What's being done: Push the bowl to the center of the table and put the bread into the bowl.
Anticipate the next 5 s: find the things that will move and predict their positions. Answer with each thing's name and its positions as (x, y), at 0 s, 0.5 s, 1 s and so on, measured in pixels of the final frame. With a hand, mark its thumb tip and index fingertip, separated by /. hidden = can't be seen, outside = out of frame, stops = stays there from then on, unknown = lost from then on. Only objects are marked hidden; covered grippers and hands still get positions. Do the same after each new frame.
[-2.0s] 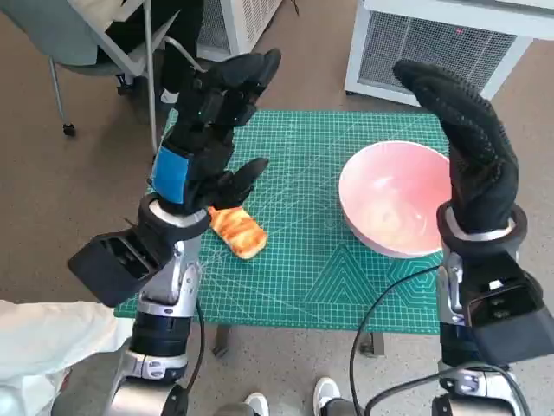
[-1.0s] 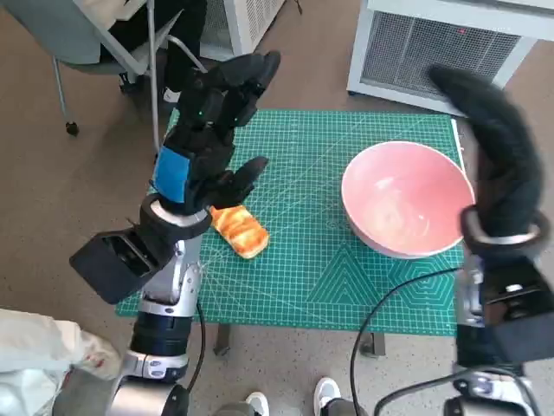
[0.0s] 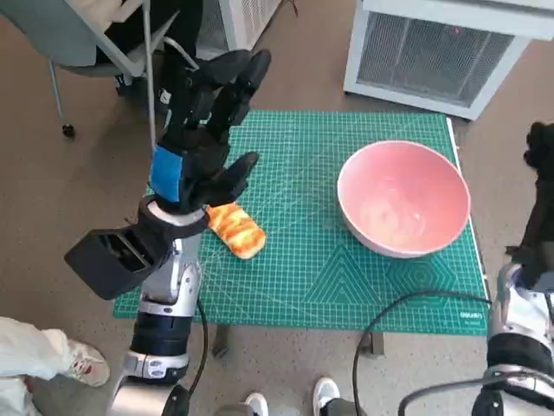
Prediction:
pink bowl: (404, 198) (404, 198) (394, 199) (376, 199) (355, 197) (343, 197) (331, 197) stops
left robot hand: (255, 156)/(267, 54) (252, 153)/(262, 51) (248, 155)/(258, 54) (241, 158)/(250, 59) (228, 164)/(234, 69) (213, 174)/(220, 85) (199, 184)/(206, 101) (199, 206)/(222, 141) (206, 228)/(242, 179) (216, 231)/(256, 195) (219, 231)/(262, 205)
right robot hand: (552, 143)/(537, 127) (545, 159)/(510, 147) (512, 156)/(475, 150) (477, 147)/(443, 145) (462, 131)/(427, 129) (464, 108)/(426, 102) (465, 84)/(424, 75) (467, 107)/(409, 62) (470, 140)/(402, 64) (465, 152)/(399, 74) (462, 157)/(396, 80)

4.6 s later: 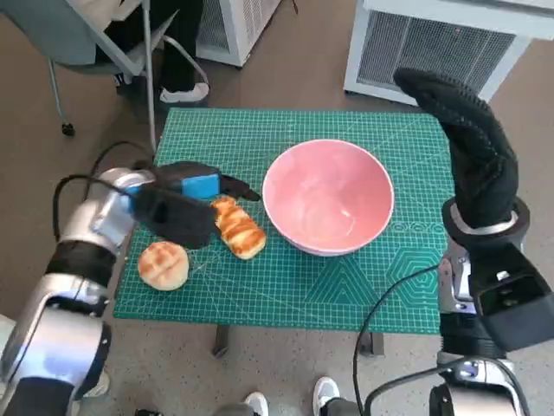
long striped bread: (236, 228) (236, 228) (227, 195) (218, 162) (222, 119) (295, 133) (317, 174) (324, 185) (328, 191) (321, 207) (322, 218)
left robot hand: (217, 231)/(259, 198) (220, 231)/(262, 206) (211, 203)/(251, 174) (203, 175)/(241, 142) (209, 140)/(246, 100) (279, 154)/(323, 119) (300, 190)/(341, 162) (300, 195)/(343, 152) (287, 190)/(334, 128) (225, 187)/(275, 114) (149, 228)/(195, 165)
right robot hand: (463, 153)/(398, 75) (461, 158)/(396, 81) (463, 160)/(398, 83) (464, 163)/(401, 85) (466, 165)/(403, 87) (467, 165)/(405, 86) (469, 162)/(409, 82) (473, 162)/(412, 81) (475, 163)/(415, 82) (473, 163)/(412, 83) (469, 165)/(408, 85)

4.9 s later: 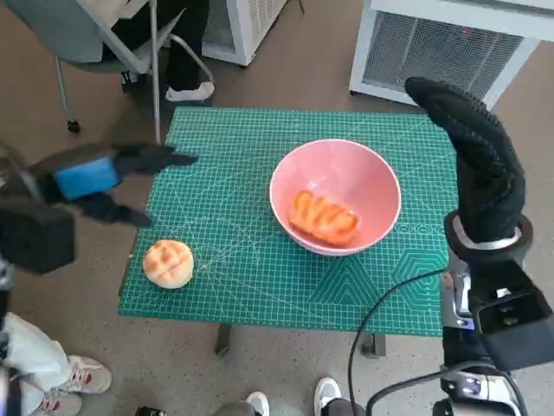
round bread bun: (164, 265) (164, 265) (164, 265) (168, 251) (177, 216) (185, 181) (235, 145) (328, 129) (338, 164) (339, 191) (345, 185)
left robot hand: (151, 223)/(197, 159) (144, 250)/(188, 191) (150, 271)/(190, 221) (165, 266)/(200, 226) (172, 232)/(205, 194) (180, 198)/(211, 163) (227, 165)/(259, 132) (322, 147)/(357, 121) (336, 178)/(368, 157) (338, 196)/(375, 166) (349, 186)/(389, 120)
right robot hand: (470, 165)/(409, 85) (467, 165)/(405, 86) (465, 164)/(402, 86) (466, 164)/(402, 85) (467, 163)/(404, 85) (469, 163)/(406, 84) (467, 159)/(404, 80) (462, 152)/(398, 71) (461, 152)/(396, 71) (467, 152)/(401, 70) (473, 147)/(409, 64)

